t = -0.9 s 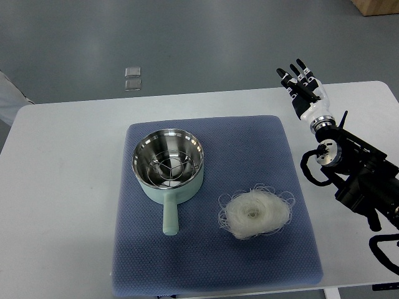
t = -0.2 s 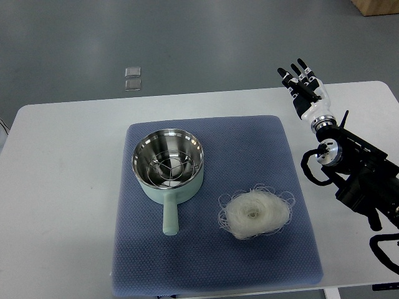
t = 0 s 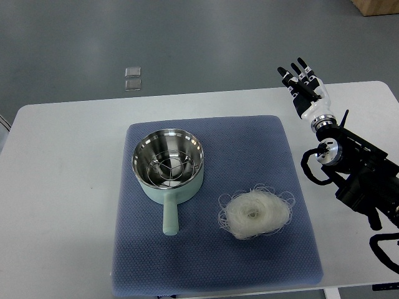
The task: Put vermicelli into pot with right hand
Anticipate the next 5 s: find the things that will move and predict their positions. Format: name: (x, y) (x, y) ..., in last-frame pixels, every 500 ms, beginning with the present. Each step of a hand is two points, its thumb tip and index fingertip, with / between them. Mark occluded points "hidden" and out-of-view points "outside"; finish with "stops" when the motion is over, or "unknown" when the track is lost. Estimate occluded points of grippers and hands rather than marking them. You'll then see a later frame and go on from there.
right robot hand: (283, 81)/(279, 69) (284, 82)/(280, 69) (285, 80)/(281, 69) (261, 76)/(275, 69) (267, 124)/(258, 109) (273, 172)/(240, 148) (275, 210)/(230, 180) (269, 228)/(223, 197) (266, 241)/(218, 211) (266, 239)/(220, 208) (265, 238)/(222, 206)

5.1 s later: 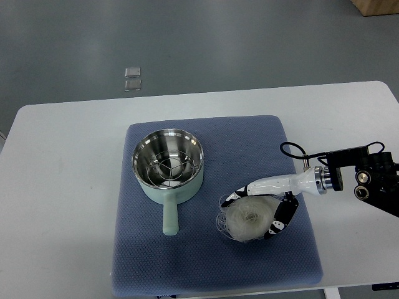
white vermicelli bundle: (251, 217) (251, 218) (248, 201) (243, 168) (224, 127) (173, 128) (157, 148) (162, 165) stops
right robot hand: (265, 237)/(222, 206) (253, 233)/(226, 216) (246, 211)/(226, 195) (239, 176)/(222, 158) (217, 134)/(200, 115) (165, 134)/(149, 114) (149, 147)/(129, 122) (158, 149)/(128, 114) (173, 116)/(155, 77) (229, 61)/(243, 49) (267, 66)/(280, 67)

